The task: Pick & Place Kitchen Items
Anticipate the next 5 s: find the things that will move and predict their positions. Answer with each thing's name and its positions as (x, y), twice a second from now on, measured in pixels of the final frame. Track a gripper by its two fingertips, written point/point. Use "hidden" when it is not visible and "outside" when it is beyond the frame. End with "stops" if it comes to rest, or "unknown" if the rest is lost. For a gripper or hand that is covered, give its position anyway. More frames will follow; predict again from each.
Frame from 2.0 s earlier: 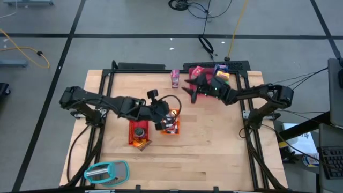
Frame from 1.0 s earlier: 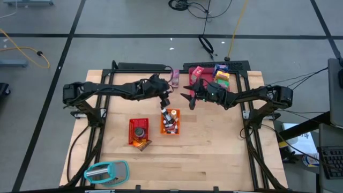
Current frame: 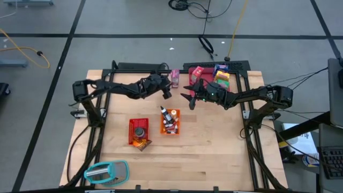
purple-pink juice carton: (175, 78) (175, 78) (177, 78) (175, 78) (175, 80) (179, 85) (181, 89) (181, 90) (187, 88) (197, 84) (208, 80)
robot's left gripper: (168, 76)/(172, 83) (170, 76)/(173, 83) (174, 76)/(177, 82) (174, 80)/(174, 80) (174, 80)/(174, 80) (178, 88)/(178, 88) (180, 91)/(180, 91) (180, 90)/(180, 90) (172, 83)/(173, 86) (164, 85)/(165, 88) (166, 89)/(167, 92)
robot's right gripper: (181, 93)/(183, 87) (181, 93)/(183, 87) (181, 93)/(183, 87) (181, 94)/(184, 88) (183, 92)/(186, 87) (183, 92)/(186, 86) (182, 92)/(184, 88) (183, 91)/(183, 91) (185, 90)/(185, 90) (193, 85)/(193, 85) (207, 82)/(207, 82)

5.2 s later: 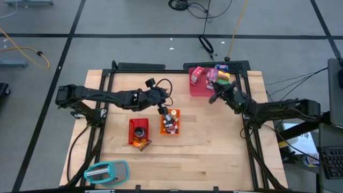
purple-pink juice carton: (212, 78) (211, 77) (208, 77) (205, 79) stops
robot's left gripper: (167, 89)/(168, 92) (169, 90)/(170, 93) (169, 91)/(170, 94) (169, 91)/(170, 94) (169, 91)/(170, 94) (169, 105)/(170, 109) (165, 112)/(166, 116) (157, 117)/(158, 120) (144, 114)/(145, 117) (145, 113)/(145, 116) (145, 106)/(146, 108)
robot's right gripper: (212, 81)/(212, 81) (211, 79)/(211, 79) (207, 79)/(207, 79) (205, 80)/(208, 79) (204, 80)/(208, 78) (198, 94)/(200, 90) (200, 108)/(201, 104) (205, 119)/(205, 114) (213, 123)/(213, 118) (217, 121)/(218, 116) (218, 120)/(218, 115)

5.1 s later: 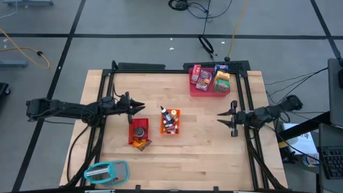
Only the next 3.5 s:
robot's right gripper: (217, 119)/(217, 115) (214, 111)/(214, 110) stops

